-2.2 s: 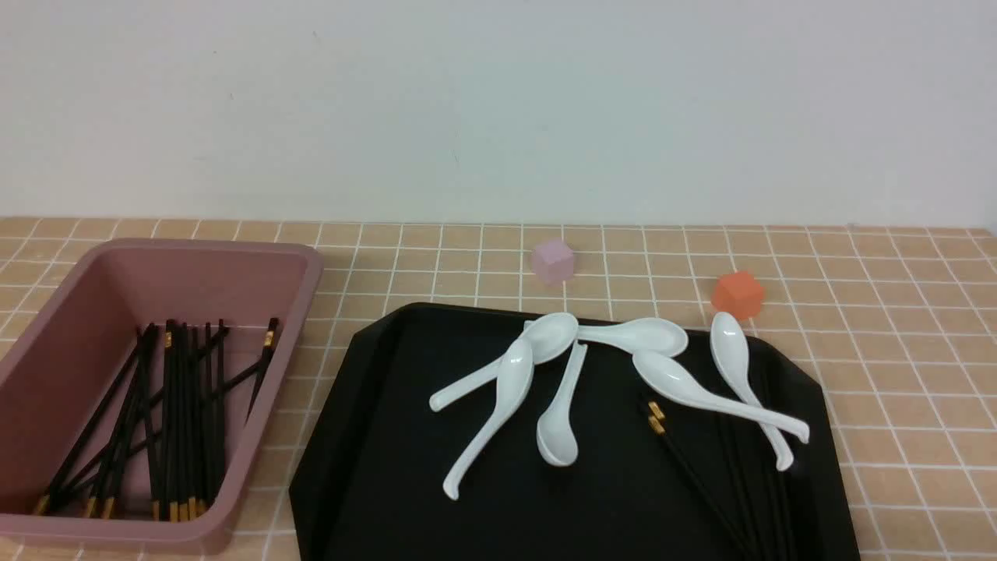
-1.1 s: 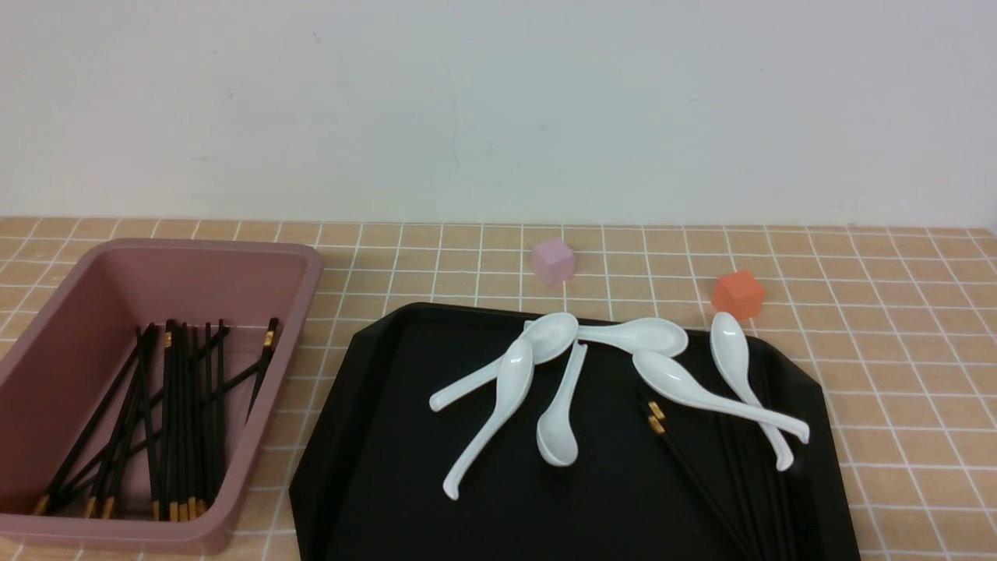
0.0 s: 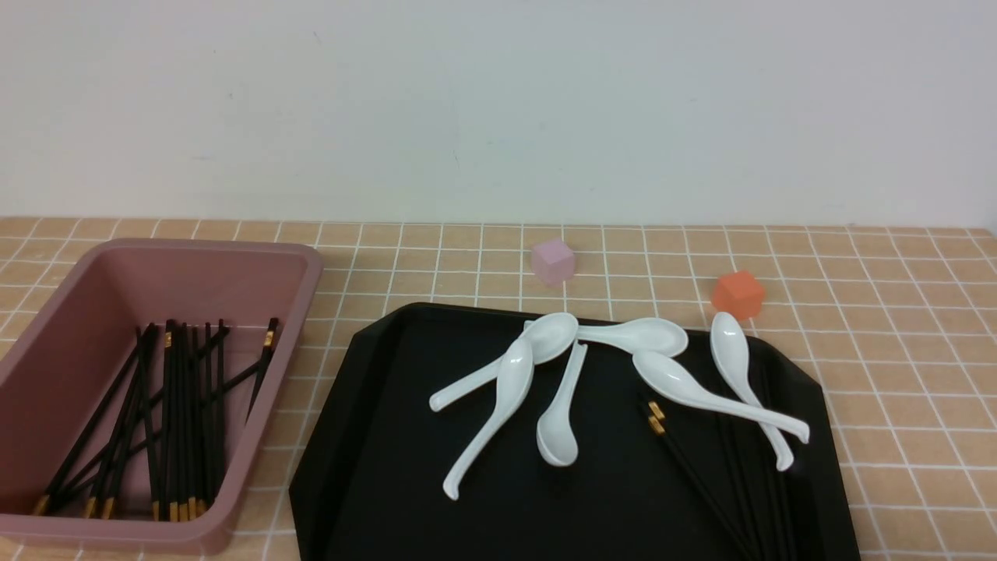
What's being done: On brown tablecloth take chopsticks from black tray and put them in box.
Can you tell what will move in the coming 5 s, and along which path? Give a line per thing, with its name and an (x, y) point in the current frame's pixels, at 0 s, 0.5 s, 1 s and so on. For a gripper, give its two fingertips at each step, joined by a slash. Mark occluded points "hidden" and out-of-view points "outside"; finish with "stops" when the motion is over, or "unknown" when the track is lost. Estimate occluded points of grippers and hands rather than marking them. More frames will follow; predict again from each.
pair of black chopsticks with gold ends: (709, 494) (709, 494) (709, 494) (709, 494) (709, 494) (614, 434) (496, 359) (379, 284) (159, 335) (156, 415) (156, 415)
robot's right gripper: outside outside (823, 511)/(839, 509) (694, 494)/(731, 480) (669, 485)/(704, 472) (682, 484)/(697, 478) (662, 458)/(678, 455) (368, 228)/(386, 233) (175, 248)/(195, 253) (62, 301)/(118, 299) (92, 257)/(96, 255)

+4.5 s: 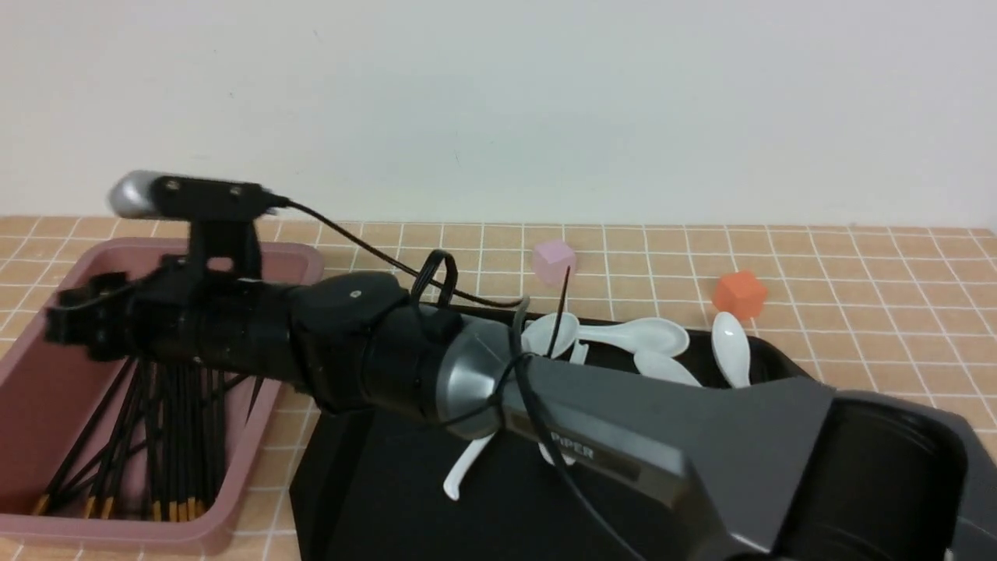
robot's right gripper: (62, 301)/(118, 299) (92, 257)/(96, 255) (622, 177)/(623, 176) (772, 420)/(773, 419) (748, 519)/(751, 517) (715, 505)/(718, 500) (894, 507)/(900, 503) outside outside stops

